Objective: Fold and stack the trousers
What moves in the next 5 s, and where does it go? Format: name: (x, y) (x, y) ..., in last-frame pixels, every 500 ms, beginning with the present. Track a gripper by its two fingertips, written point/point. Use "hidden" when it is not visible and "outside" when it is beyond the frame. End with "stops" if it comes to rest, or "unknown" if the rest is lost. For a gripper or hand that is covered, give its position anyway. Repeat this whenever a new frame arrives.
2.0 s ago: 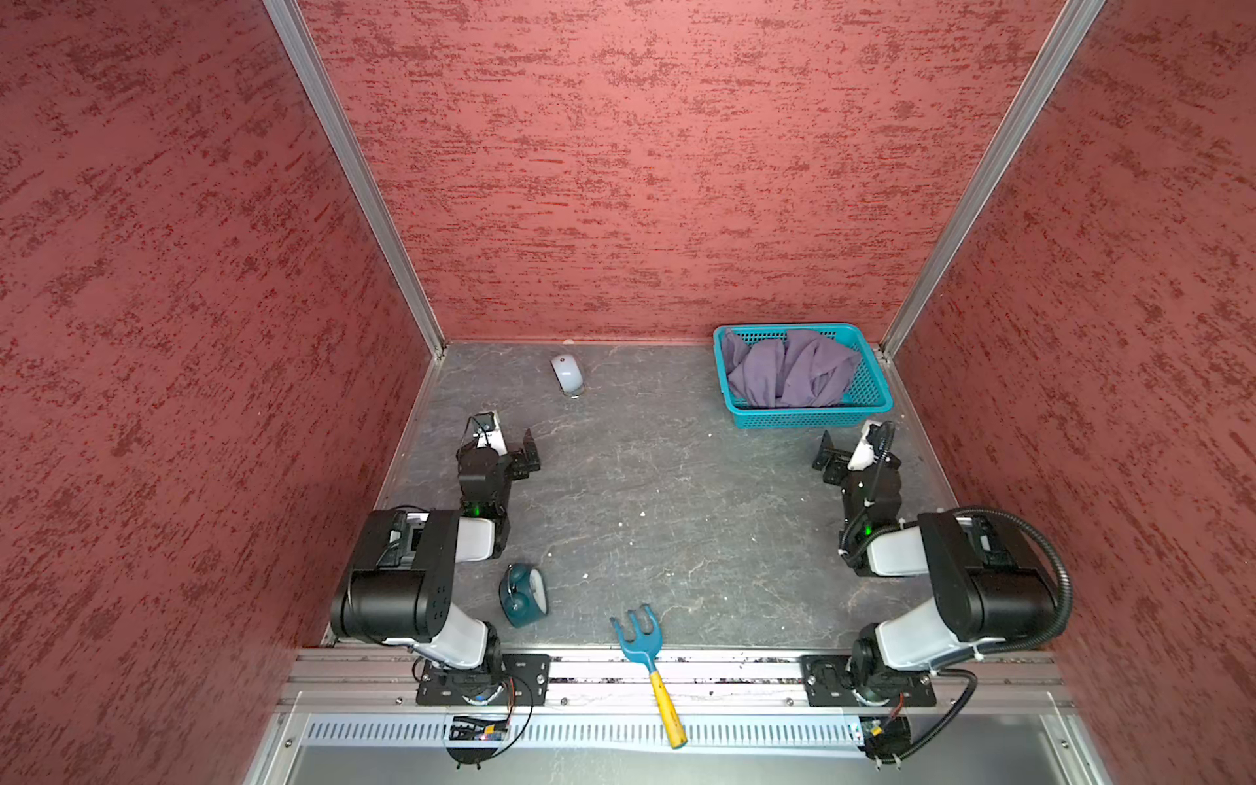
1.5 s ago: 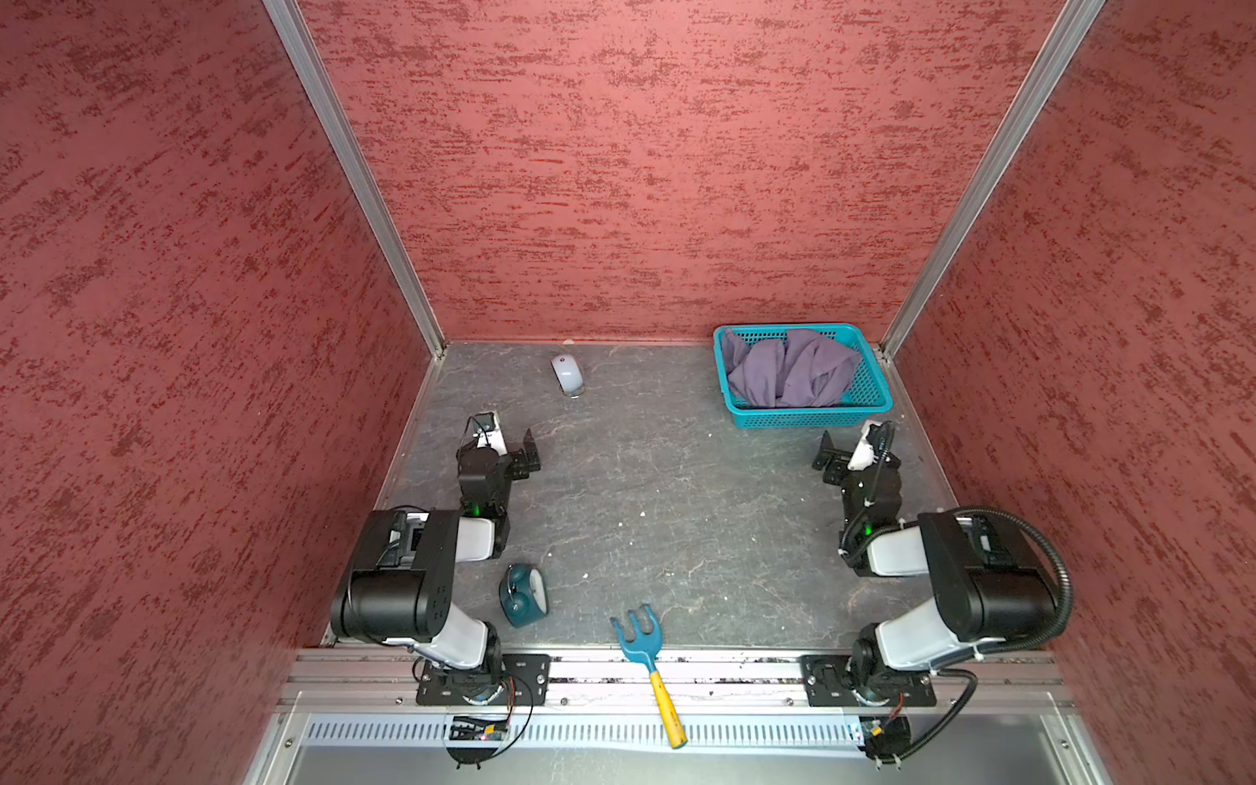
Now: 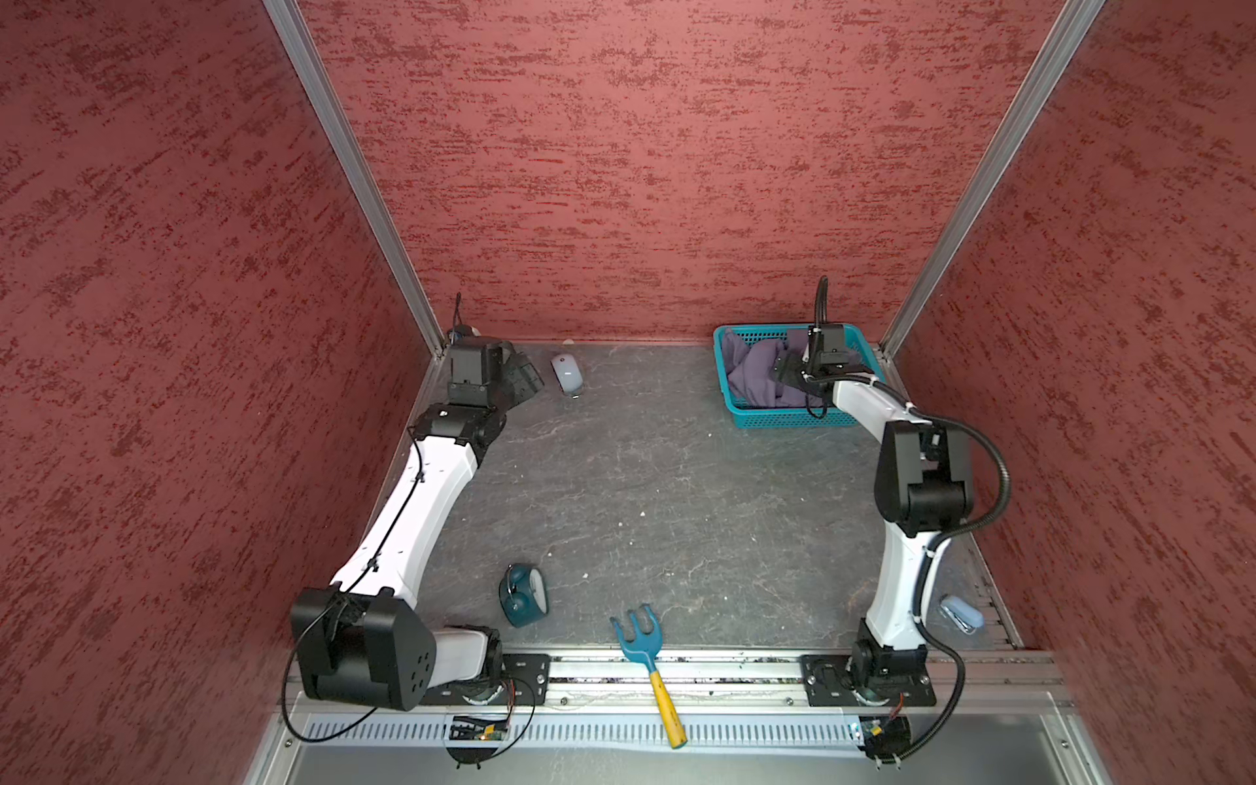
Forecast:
purple trousers: (791, 369) (792, 356) (758, 353) (675, 434) (679, 442) (678, 442) (681, 442) (683, 442) (681, 442) (687, 418) (684, 371)
robot's left gripper: (492, 388)/(530, 366) (486, 400)/(527, 378) (491, 388)/(529, 363) (485, 382)/(524, 355) (594, 376)/(639, 369) (707, 423)/(751, 434) (747, 427)/(747, 427) (713, 322)/(742, 329) (729, 426)/(771, 447) (745, 418)/(747, 419) (690, 261)/(692, 262)
robot's right gripper: (778, 366)/(816, 380) (791, 326)/(793, 327) (734, 175)/(738, 174) (615, 360)/(645, 349) (776, 371)/(812, 382) (807, 398)/(837, 418) (805, 394)/(834, 414) (802, 403)/(830, 422) (804, 397)/(840, 422) (805, 399)/(843, 424) (795, 394)/(837, 412)

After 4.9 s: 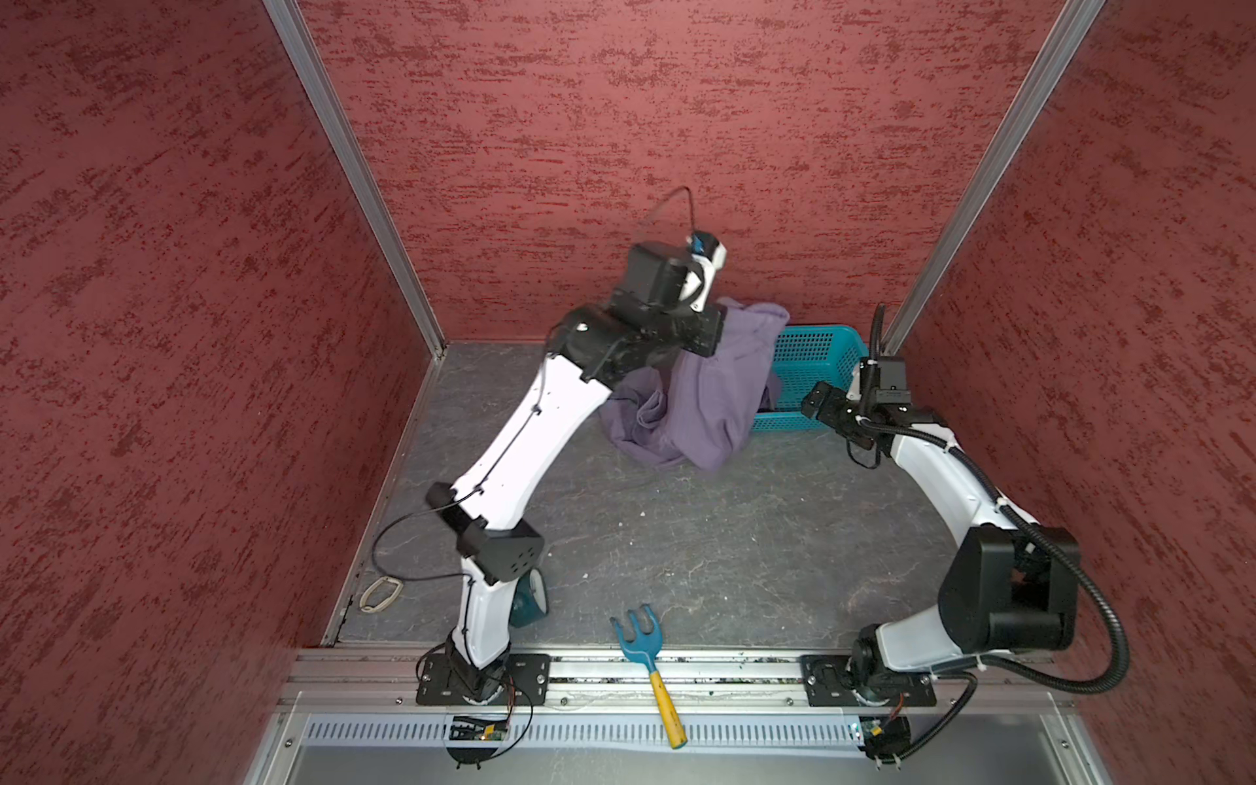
purple trousers: (697, 389) (650, 322) (574, 346) (546, 390) (553, 424) (561, 431) (562, 429) (563, 428) (563, 428) (557, 428) (551, 431)
robot's left gripper: (722, 316)/(724, 317) (593, 235)/(595, 236) (450, 248)/(453, 247) (414, 289)/(416, 287) (419, 356)/(427, 351) (582, 374)/(620, 372) (685, 384)/(727, 396) (702, 405)/(730, 410) (716, 392)/(717, 392) (607, 340)/(609, 340) (603, 435)/(604, 435)
robot's right gripper: (802, 402)/(842, 423) (728, 391)/(772, 390) (709, 371)/(713, 370) (679, 320)/(679, 320) (665, 354)/(681, 349) (748, 387)/(769, 390) (779, 391)/(799, 400) (785, 396)/(805, 406) (787, 397)/(807, 407) (774, 403)/(782, 407) (710, 407)/(725, 409)

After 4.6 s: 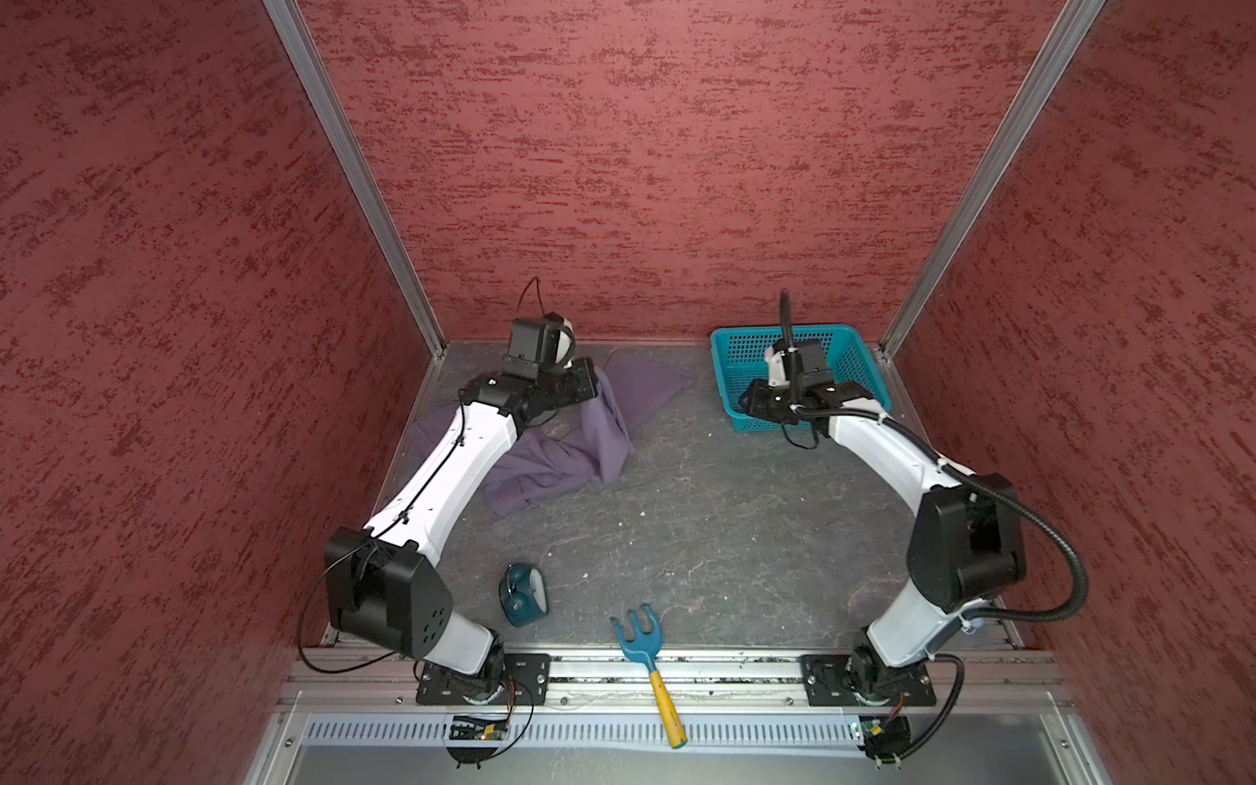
purple trousers: (552, 432) (551, 430) (550, 429) (558, 432) (571, 439) (592, 435) (627, 426) (663, 412) (647, 442) (638, 459) (635, 458)
teal plastic basket: (801, 375) (818, 369) (836, 362) (846, 359) stops
robot's left gripper: (595, 380)/(597, 379) (613, 439)/(614, 439) (618, 450)/(619, 449) (662, 468)/(693, 470) (536, 413)/(584, 397) (466, 468)/(503, 436) (533, 452)/(538, 448) (601, 364)/(604, 363) (491, 492)/(530, 460) (576, 439)/(622, 431) (586, 452)/(587, 452)
robot's right gripper: (742, 400)/(757, 404) (719, 409)/(736, 410) (753, 385)/(771, 387) (737, 381)/(758, 384) (712, 439)/(739, 439) (636, 471)/(664, 462) (684, 465)/(685, 465) (745, 390)/(746, 390) (739, 423)/(757, 425) (711, 442)/(733, 441) (713, 454)/(735, 454)

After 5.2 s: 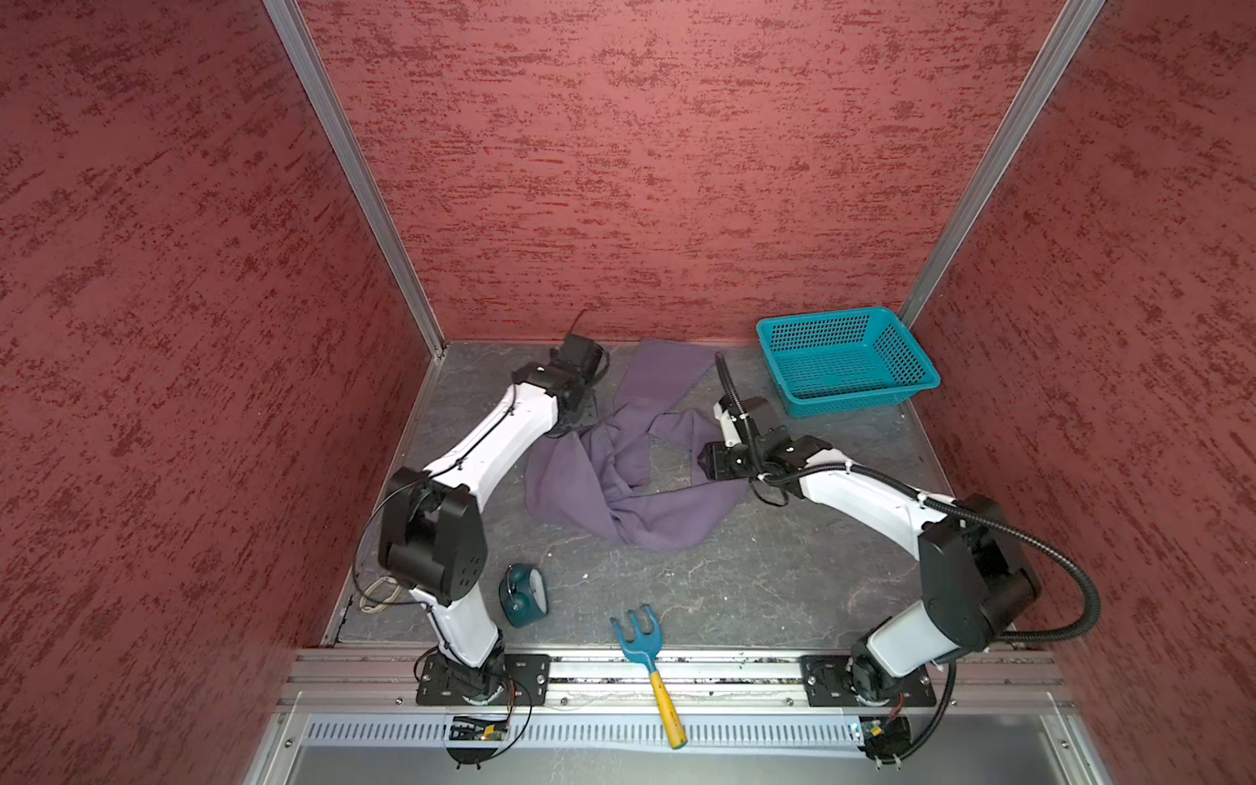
purple trousers: (634, 457) (579, 422) (555, 447) (570, 436) (604, 439) (599, 459) stops
robot's left gripper: (569, 418)/(570, 418) (446, 390)/(448, 389) (436, 410)/(437, 409) (435, 412)/(436, 411) (435, 409)/(436, 408) (432, 412)/(433, 411) (438, 415)/(439, 414) (436, 420)/(437, 419) (424, 429)/(426, 428) (431, 422)/(433, 421) (434, 422)/(435, 421)
robot's right gripper: (697, 462)/(720, 459) (606, 506)/(641, 487) (618, 502)/(622, 500) (689, 395)/(690, 395) (704, 350)/(725, 351) (698, 460)/(727, 456) (676, 516)/(713, 508) (691, 486)/(691, 486) (701, 382)/(723, 381) (681, 524)/(710, 510) (685, 558)/(699, 552)

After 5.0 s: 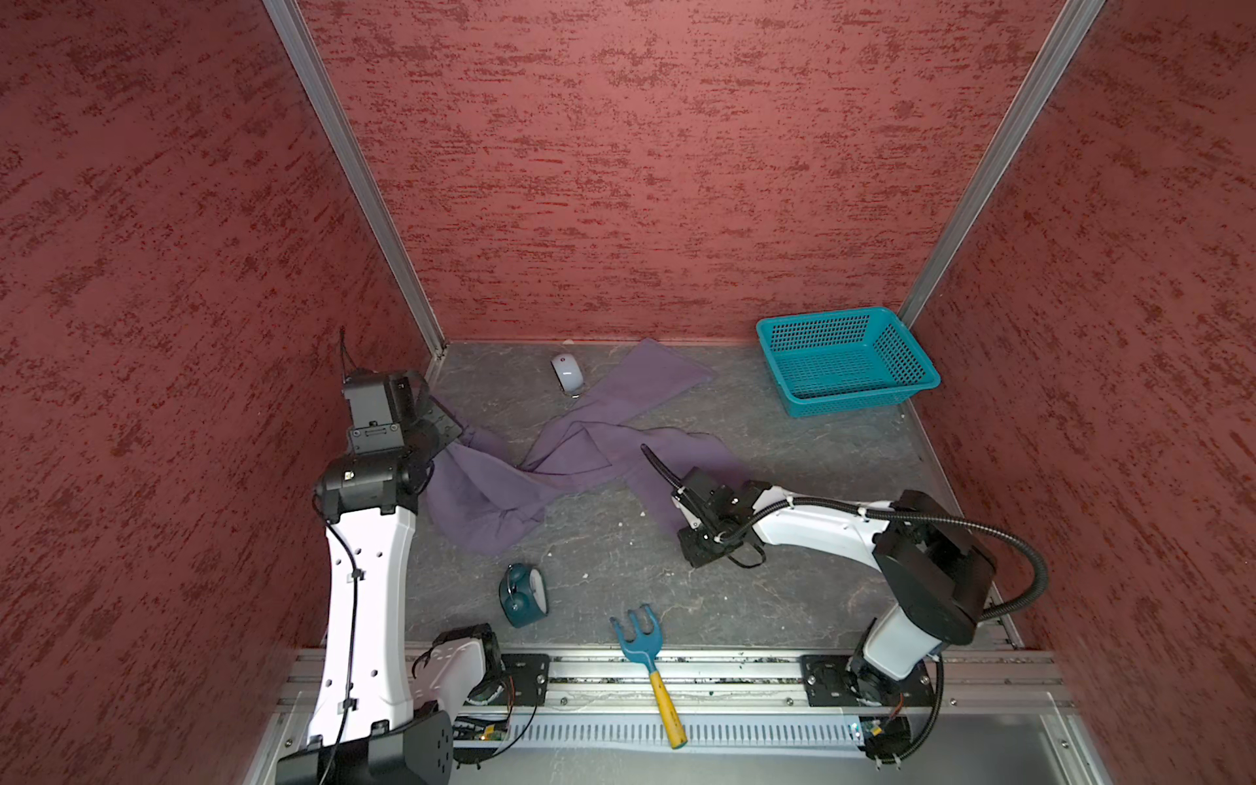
purple trousers: (599, 459) (581, 451) (628, 444) (639, 469) (649, 493) (652, 498) (639, 508) stops
robot's left gripper: (434, 422)/(435, 421) (431, 422)/(433, 421) (423, 424)/(424, 422) (443, 354)/(444, 353) (450, 518)/(451, 516) (440, 520)/(463, 488) (433, 468)/(450, 442) (437, 485)/(466, 443) (446, 482)/(474, 440) (447, 492)/(474, 452) (451, 495)/(479, 456)
robot's right gripper: (685, 558)/(699, 552) (716, 450)/(717, 450) (906, 351)/(907, 351) (1003, 369)/(1004, 369) (907, 463)/(908, 463) (843, 454)/(872, 469) (681, 404)/(713, 399) (637, 392)/(668, 386) (652, 404)/(653, 404) (648, 397)/(674, 395) (642, 403)/(667, 401)

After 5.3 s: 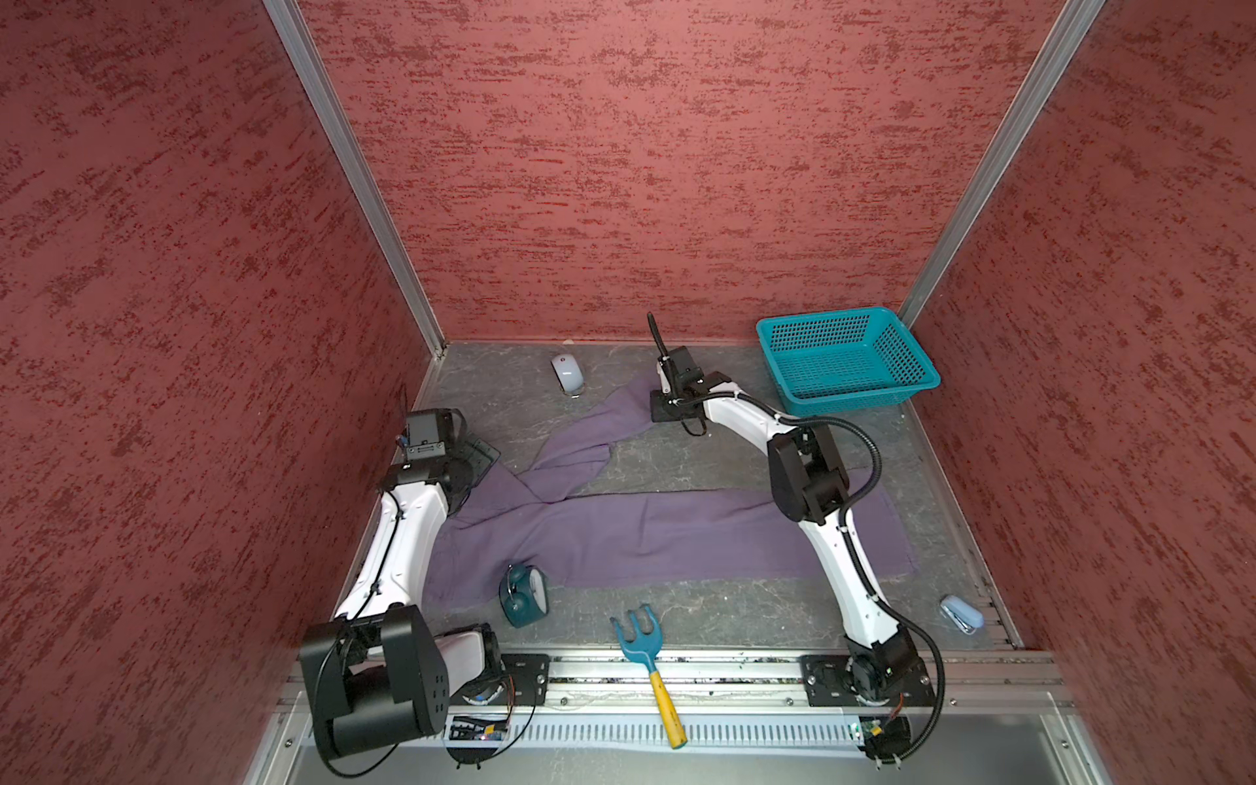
purple trousers: (636, 510) (644, 495) (671, 506) stops
robot's left gripper: (460, 491)/(488, 454) (464, 487)/(493, 450) (475, 491)/(506, 455) (507, 430)/(527, 414) (522, 424)/(547, 406) (517, 433)/(517, 432) (458, 467)/(458, 466) (462, 466)/(463, 465) (463, 469)/(464, 468) (429, 467)/(430, 467) (443, 462)/(460, 440)
robot's right gripper: (662, 408)/(663, 408) (770, 298)/(771, 298) (844, 444)/(844, 445) (848, 438)/(849, 438) (850, 440)/(852, 440) (856, 427)/(857, 427) (820, 419)/(847, 430) (834, 510)/(846, 516) (847, 497)/(847, 498) (921, 454)/(923, 455) (908, 444)/(909, 445)

